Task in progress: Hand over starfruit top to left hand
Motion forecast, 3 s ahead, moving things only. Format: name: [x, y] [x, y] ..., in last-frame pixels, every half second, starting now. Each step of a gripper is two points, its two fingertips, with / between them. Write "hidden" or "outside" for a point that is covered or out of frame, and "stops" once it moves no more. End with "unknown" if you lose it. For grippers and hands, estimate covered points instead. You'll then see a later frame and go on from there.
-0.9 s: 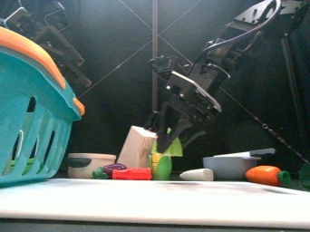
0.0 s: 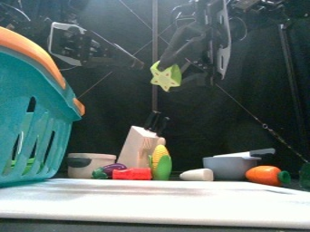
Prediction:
left gripper: [142, 67]/[143, 63] [155, 69]/[160, 62] [160, 78]/[163, 64] [166, 72]/[170, 58] [174, 77]/[175, 60] [175, 82]/[173, 62] [175, 82]/[173, 63]

